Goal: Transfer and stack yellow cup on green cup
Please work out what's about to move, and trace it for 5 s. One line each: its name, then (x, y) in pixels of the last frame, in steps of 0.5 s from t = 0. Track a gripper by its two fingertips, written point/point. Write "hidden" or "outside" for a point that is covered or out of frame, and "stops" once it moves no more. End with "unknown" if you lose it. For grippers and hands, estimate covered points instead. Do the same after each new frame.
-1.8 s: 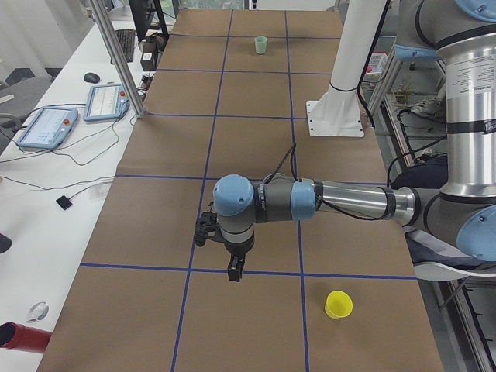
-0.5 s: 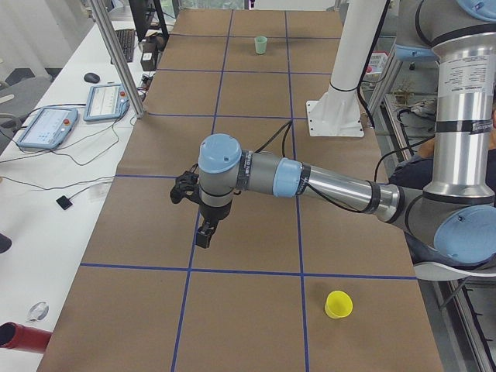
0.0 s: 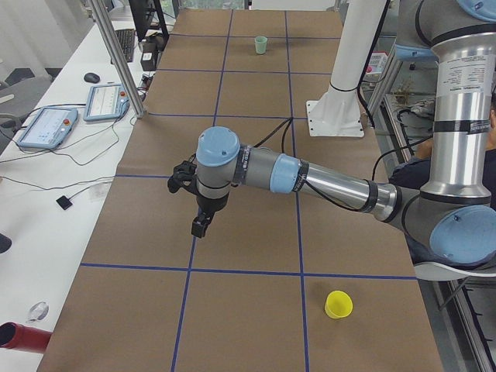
robot's left gripper: (201, 236)/(216, 211) (198, 229)/(214, 205) (194, 227)/(211, 203) (180, 224)/(192, 200) (176, 232)/(178, 211) (197, 253)/(186, 236) (231, 273)/(210, 264) (269, 283)/(241, 285) (306, 288)/(279, 300) (334, 285)/(312, 303) (342, 281)/(324, 302)

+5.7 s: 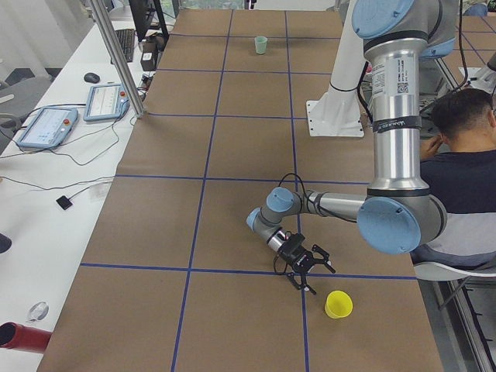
yellow cup: (339, 305) (339, 305) (339, 305) (339, 306) (340, 309) (340, 313) (340, 316) (324, 328) (308, 340) (292, 352) (275, 355)
robot's left gripper: (334, 274)/(317, 294) (332, 279)/(315, 298) (334, 285)/(318, 305) (342, 295)/(328, 317) (351, 308)/(338, 331) (352, 310)/(338, 333) (353, 315)/(341, 332) (351, 322)/(336, 338) (338, 343)/(320, 357) (313, 360)/(291, 368) (297, 368)/outside

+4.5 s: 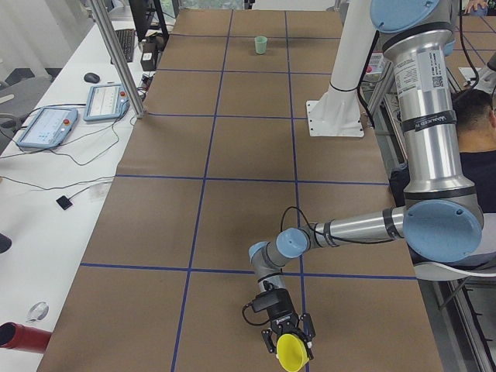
yellow cup: (292, 352) (275, 355) (259, 358) (235, 350) (206, 334) (183, 312) (175, 282) (175, 254) (182, 234) (195, 201) (207, 166)
robot's left gripper: (314, 359)/(292, 368) (297, 368)/outside outside outside/(235, 370) (217, 366)/(202, 354) (185, 337)/(177, 321) (174, 305)/(172, 288) (171, 276)/(175, 259) (177, 247)/(185, 231) (193, 212)/(205, 198) (204, 171)/(220, 162)

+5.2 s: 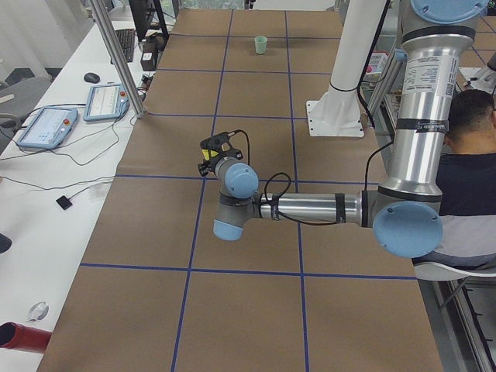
yellow cup: (212, 155) (224, 138) (235, 120) (237, 100) (237, 87) (236, 85) (235, 83) (241, 84) stops
robot's left gripper: (206, 161)/(223, 154) (220, 130)/(237, 128) (233, 107)/(249, 106) (235, 94)/(250, 92) (230, 87)/(245, 85) (229, 84)/(243, 81) (227, 84)/(241, 82) (232, 84)/(246, 84) stops
robot's right gripper: (252, 10)/(248, 5) (251, 8)/(248, 4) (248, 5)/(246, 3) (239, 5)/(238, 4) (233, 15)/(233, 16) (234, 34)/(234, 34) (238, 49)/(239, 48) (242, 59)/(243, 57) (241, 71)/(244, 67) (243, 78)/(245, 73) (243, 80)/(245, 75)

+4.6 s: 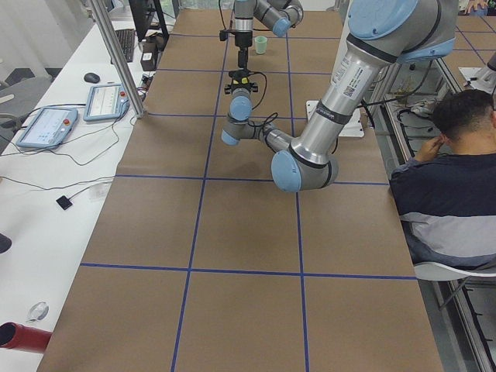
yellow cup: (243, 84) (243, 83) (244, 83) (243, 79) (242, 76) (236, 68) (224, 53) (219, 42) (222, 35) (225, 29) (231, 22)
robot's left gripper: (235, 83)/(249, 83) (235, 84)/(249, 83) (237, 83)/(251, 83) (240, 83)/(255, 83) (235, 84)/(254, 83) (233, 84)/(252, 83) (232, 84)/(251, 83) (222, 88)/(241, 85) (197, 99)/(216, 95) (180, 131)/(198, 123) (172, 179)/(188, 166)
robot's right gripper: (243, 79)/(245, 74) (243, 80)/(245, 75) (243, 81)/(244, 79) (244, 81)/(244, 80) (245, 78)/(245, 78) (240, 69)/(240, 69) (225, 55)/(226, 54) (218, 37)/(218, 36) (223, 28)/(223, 28) (229, 23)/(229, 22) (233, 17)/(233, 17)

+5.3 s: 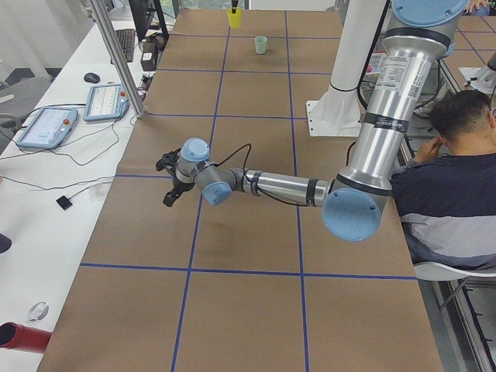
yellow cup: (234, 18) (235, 17) (237, 16) (240, 16) (246, 17) (251, 20) (255, 26) (259, 31) (260, 35) (261, 39) (261, 42)
robot's left gripper: (169, 207)/(185, 193) (169, 250)/(187, 233) (188, 284)/(201, 260) (214, 288)/(222, 261) (230, 272)/(235, 245) (230, 271)/(235, 244) stops
robot's right gripper: (235, 14)/(235, 14) (237, 13)/(237, 12) (237, 13)/(237, 12) (238, 13)/(237, 12) (241, 14)/(241, 13) (255, 15)/(255, 15) (258, 21)/(258, 20) (259, 27)/(259, 27) (261, 29)/(261, 28) (260, 30)/(260, 28) (259, 28)/(258, 23)

